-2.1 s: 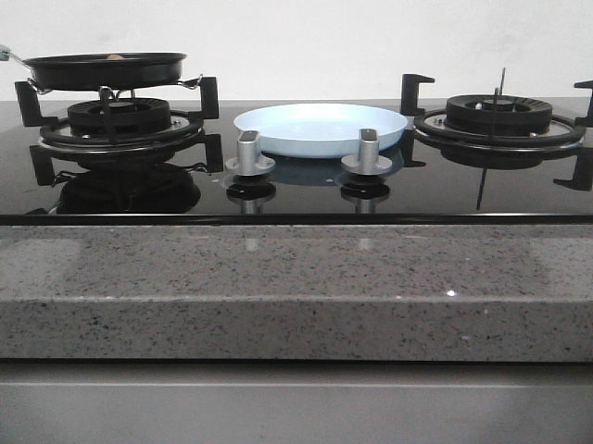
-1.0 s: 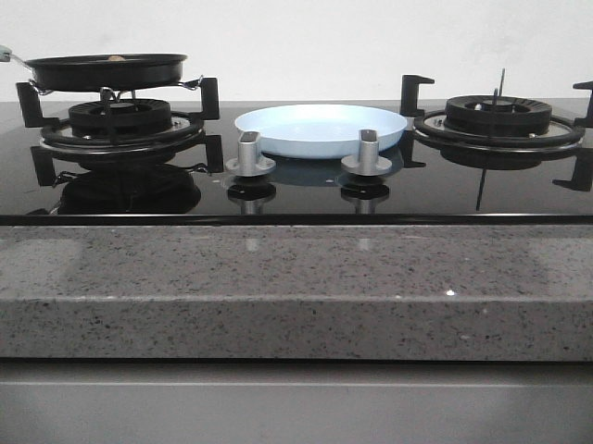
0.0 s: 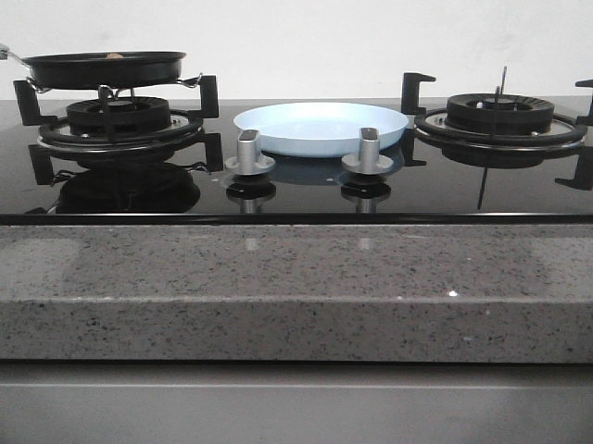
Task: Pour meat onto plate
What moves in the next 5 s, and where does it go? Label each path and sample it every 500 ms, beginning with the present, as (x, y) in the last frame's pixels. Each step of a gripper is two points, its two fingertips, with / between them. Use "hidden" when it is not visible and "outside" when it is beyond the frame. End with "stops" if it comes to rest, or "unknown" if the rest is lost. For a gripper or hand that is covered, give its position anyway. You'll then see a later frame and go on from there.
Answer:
light blue plate: (321, 130) (321, 130) (321, 130) (321, 130) (321, 130) (321, 130) (321, 130) (321, 130) (323, 128) (327, 125) (324, 64)
robot's right gripper: outside outside outside outside outside (448, 10)/(496, 19) (393, 75)/(425, 78) (383, 116)/(411, 118) (381, 123)/(403, 125) (390, 117)/(392, 118) (405, 33)/(407, 34)

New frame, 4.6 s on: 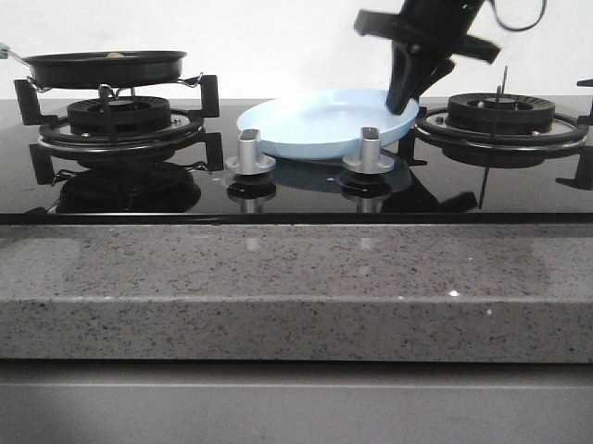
light blue plate: (328, 124) (323, 48) (304, 78) (297, 109) (297, 114) stops
robot's right gripper: (396, 103)/(398, 104) (404, 16)/(407, 17) (388, 52)/(391, 53) (391, 90)/(394, 91) stops

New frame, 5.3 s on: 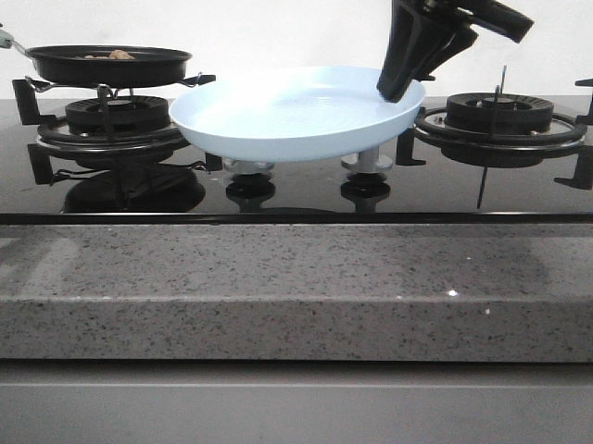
black frying pan: (107, 66) (148, 44) (189, 23) (226, 8) (246, 18) (248, 19) (249, 16) (222, 8) (171, 11) (120, 26) (111, 61)
brown meat slices: (114, 61) (162, 40) (210, 18) (249, 5) (252, 25) (266, 71) (270, 104) (270, 116) stops

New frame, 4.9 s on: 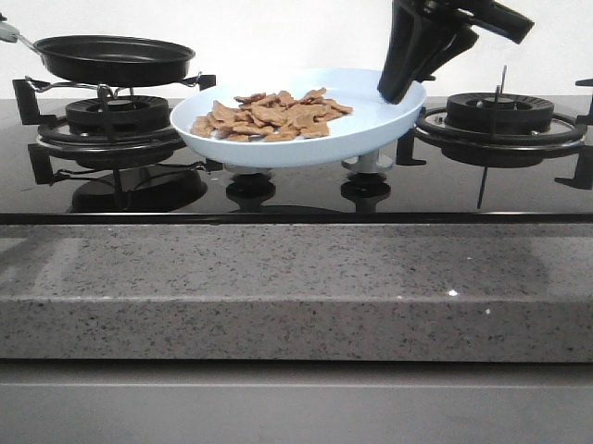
light blue plate: (297, 117) (297, 117) (297, 117) (297, 117) (297, 117) (297, 117) (297, 117) (297, 117) (297, 117) (297, 117) (293, 93)
brown meat slices: (270, 116) (270, 116) (270, 117) (270, 117) (270, 117) (270, 117) (270, 117) (270, 117) (270, 117) (270, 117) (267, 92)
robot's right gripper: (391, 91)/(393, 92) (391, 91)/(393, 92) (391, 92)/(394, 93) (391, 92)/(394, 93) (391, 92)/(394, 93) (391, 92)/(394, 93) (391, 92)/(394, 93) (391, 92)/(394, 93) (391, 92)/(394, 93) (391, 92)/(394, 93) (384, 75)/(387, 76)

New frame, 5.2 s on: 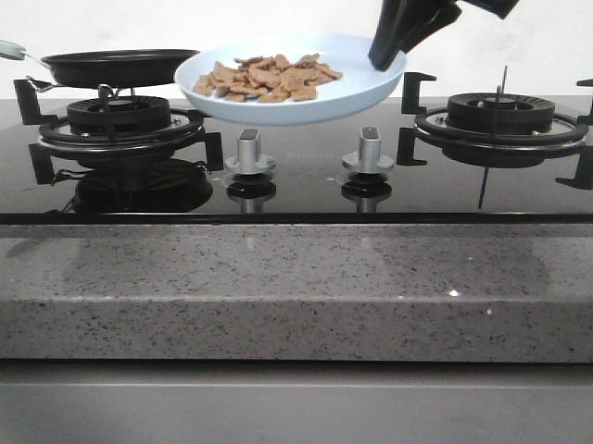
light blue plate: (290, 80) (302, 101) (300, 128) (297, 135) stops
brown meat slices: (266, 79) (282, 101) (281, 126) (281, 133) stops
robot's right gripper: (381, 59)/(383, 60) (377, 94)/(380, 95) (372, 114)/(380, 117) (374, 77)/(391, 84) (392, 66)/(392, 67) outside outside outside outside stops

